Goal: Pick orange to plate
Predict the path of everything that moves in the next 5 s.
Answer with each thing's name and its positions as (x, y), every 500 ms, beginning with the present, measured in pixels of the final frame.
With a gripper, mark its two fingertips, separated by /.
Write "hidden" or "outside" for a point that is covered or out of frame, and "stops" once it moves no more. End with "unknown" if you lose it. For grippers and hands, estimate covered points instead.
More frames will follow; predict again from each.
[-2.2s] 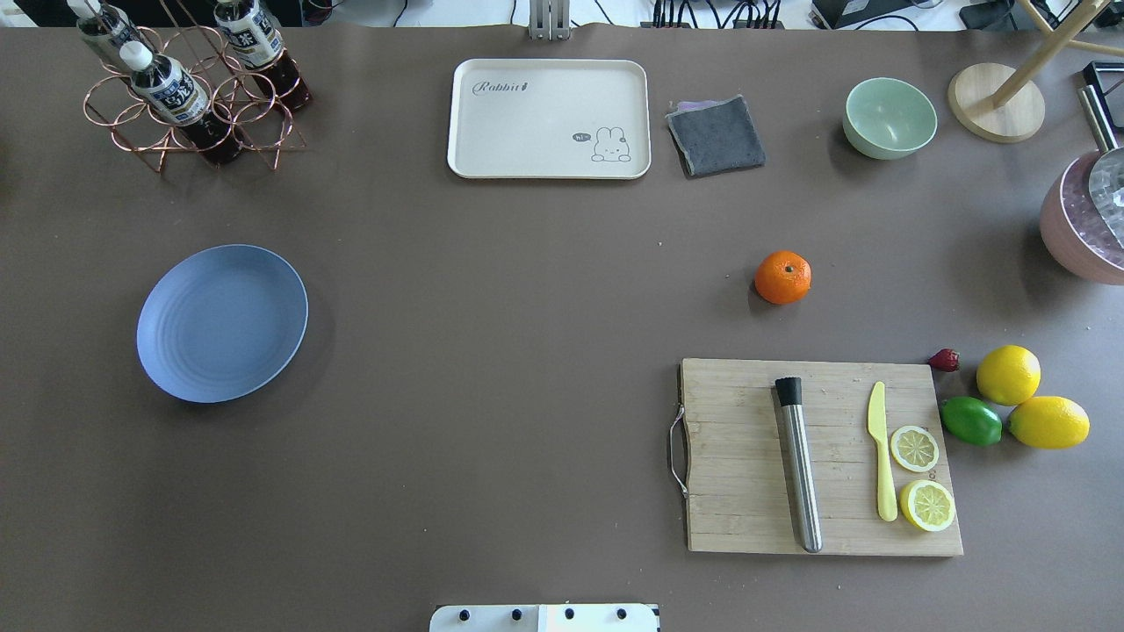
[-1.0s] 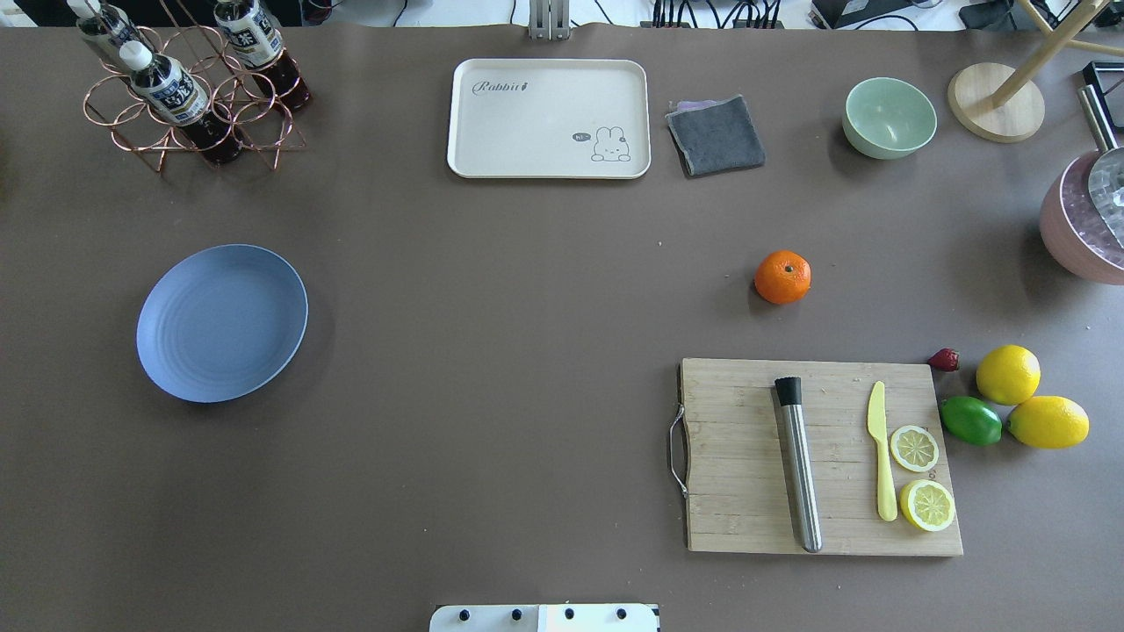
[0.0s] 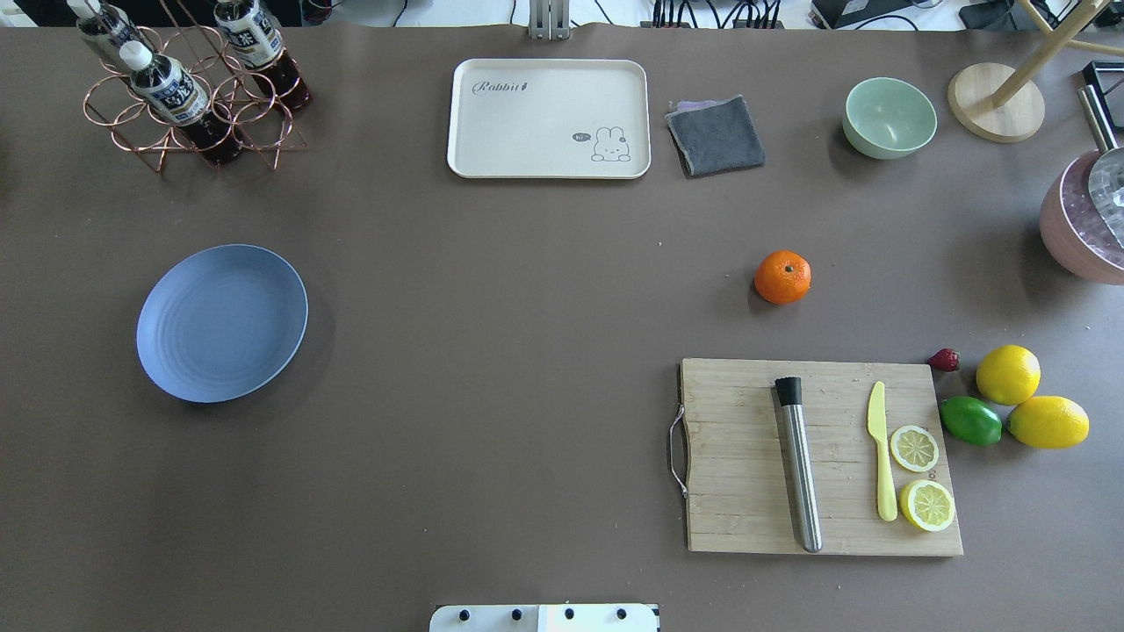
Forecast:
robot's left gripper: outside outside outside outside outside outside outside (13, 255)/(66, 260) (106, 300)/(156, 302) (124, 319)/(173, 323) (133, 327)/(174, 331)

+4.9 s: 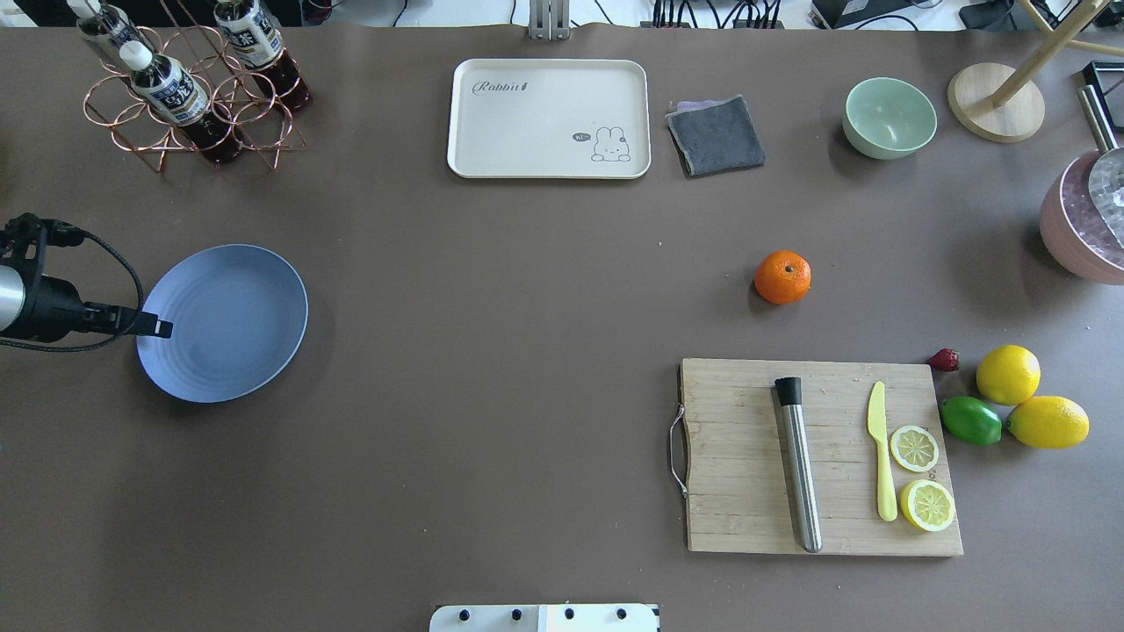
blue plate: (223, 323) (227, 324) (236, 322) (285, 266) (405, 260) (527, 314) (563, 344) stops
orange: (783, 277) (783, 277) (783, 277) (783, 277) (783, 277) (783, 277) (783, 277) (783, 277) (783, 277) (784, 277) (747, 275)
robot's left gripper: (130, 326)/(174, 330) (159, 329)/(170, 330) (162, 314)/(165, 314) (207, 268)/(209, 267) (360, 274)/(363, 273) (458, 339)/(461, 338) (488, 360)/(491, 359) (473, 354)/(502, 343) (456, 358)/(515, 335) (456, 356)/(515, 334) (448, 339)/(509, 324)
robot's right gripper: outside outside outside (1055, 175)/outside (919, 198)/(988, 201) (841, 237)/(908, 239) (807, 255)/(871, 257) (769, 262)/(832, 264) (759, 266)/(821, 267) (760, 272)/(821, 272) (746, 267)/(795, 267)

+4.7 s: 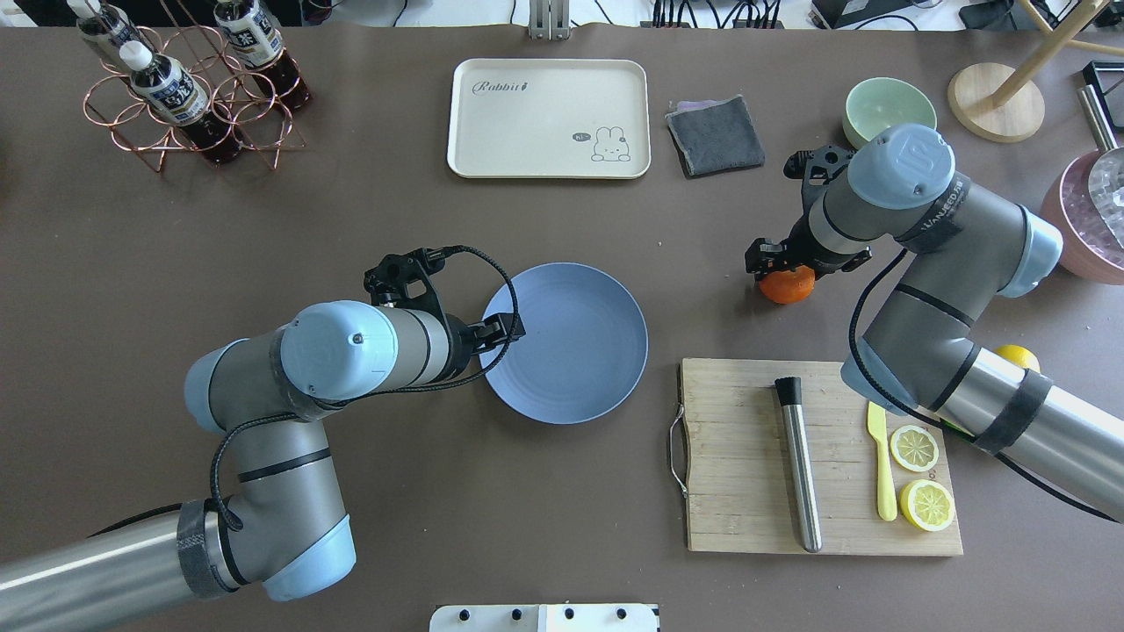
orange: (785, 277) (728, 274) (660, 286) (604, 314) (577, 333) (560, 348) stops
robot's left gripper: (455, 354)/(514, 332) (434, 332)/(496, 320) (369, 289)/(434, 297) (294, 267)/(360, 283) (241, 264)/(307, 275) (217, 259)/(283, 269) (117, 248)/(184, 264) outside outside outside outside
robot's right gripper: (760, 273)/(815, 272) (730, 262)/(779, 262) (628, 278)/(679, 280) (573, 312)/(625, 310) (553, 335)/(604, 332) (530, 332)/(592, 330) (544, 276)/(614, 281) (723, 241)/(798, 241) (1000, 207)/(1075, 195) outside outside

